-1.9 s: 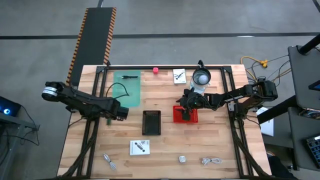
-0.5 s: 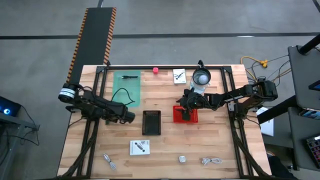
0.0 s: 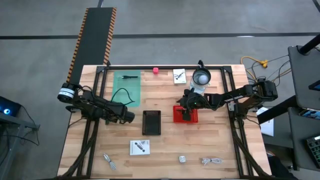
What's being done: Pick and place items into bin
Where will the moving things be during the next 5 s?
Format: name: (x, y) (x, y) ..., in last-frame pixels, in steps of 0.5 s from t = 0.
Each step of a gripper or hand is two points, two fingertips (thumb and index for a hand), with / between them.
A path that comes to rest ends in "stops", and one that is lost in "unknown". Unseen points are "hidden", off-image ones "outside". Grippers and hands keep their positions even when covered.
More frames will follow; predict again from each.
dark green utensil: (110, 114) (110, 114) (110, 115) (111, 117) (111, 119) (109, 119) (113, 119) (118, 118) (124, 116) (132, 114) (136, 110)
robot's left gripper: (106, 118)/(110, 119) (108, 118)/(109, 118) (108, 121)/(108, 121) (108, 122)/(108, 122) (107, 124)/(107, 124) (105, 124)/(105, 124) (109, 124)/(109, 124) (113, 124)/(113, 124) (118, 122)/(118, 122) (126, 119)/(126, 119) (129, 115)/(129, 115)

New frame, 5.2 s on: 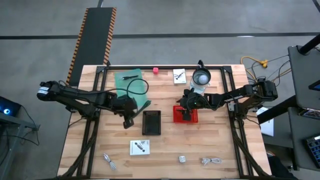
dark green utensil: (141, 110) (146, 108) (151, 100) (150, 91) (140, 85) (130, 83) (128, 86) stops
robot's left gripper: (136, 115)/(136, 115) (144, 110)/(144, 111) (149, 99)/(149, 100) (148, 94)/(148, 94) (137, 85)/(137, 85) (130, 88)/(130, 88) (125, 91)/(126, 91) stops

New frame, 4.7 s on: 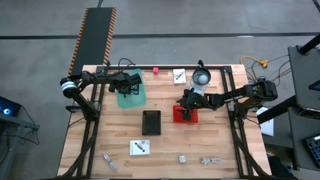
robot's left gripper: (126, 91)/(126, 91) (125, 91)/(127, 92) (126, 90)/(131, 92) (132, 90)/(136, 92) (136, 86)/(140, 89) (139, 92)/(142, 95) (141, 104)/(144, 108) (136, 123)/(140, 126) (131, 134)/(136, 137) (124, 144)/(130, 145) (113, 157)/(119, 157)

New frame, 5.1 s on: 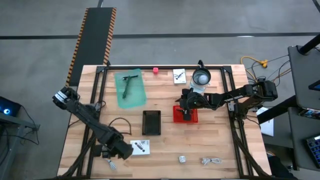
robot's left gripper: (111, 159)/(117, 159) (109, 163)/(115, 163) (105, 165)/(111, 165) (106, 164)/(113, 164) (108, 161)/(115, 161) (108, 163)/(114, 162) (106, 167)/(112, 167) (108, 170)/(114, 170) (112, 171)/(112, 171) (113, 172)/(113, 172) (123, 166)/(123, 166)

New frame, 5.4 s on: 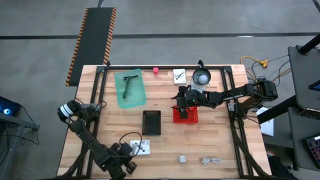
bundled white cable: (134, 150) (139, 144) (144, 137) (151, 129) (159, 120) (162, 111) (150, 98) (141, 88) (134, 82) stops
robot's left gripper: (132, 157)/(132, 158) (139, 147)/(139, 147) (144, 139)/(144, 139) (149, 127)/(150, 127) (159, 120)/(159, 121) (161, 113)/(161, 113) (149, 100)/(149, 100) (141, 92)/(141, 93) (135, 86)/(135, 86) (135, 86)/(135, 86) (132, 90)/(133, 90)

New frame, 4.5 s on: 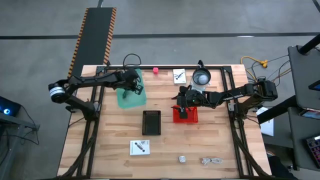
human hand: outside outside outside outside outside outside outside outside outside (136, 174)/(136, 165) (139, 167)/(140, 158)
robot's left gripper: (135, 86)/(135, 86) (132, 90)/(133, 90) (131, 89)/(132, 89) (131, 91)/(131, 91) (132, 94)/(132, 94) (134, 91)/(135, 91) (133, 90)/(136, 91) (140, 79)/(143, 81) (154, 68)/(156, 73) stops

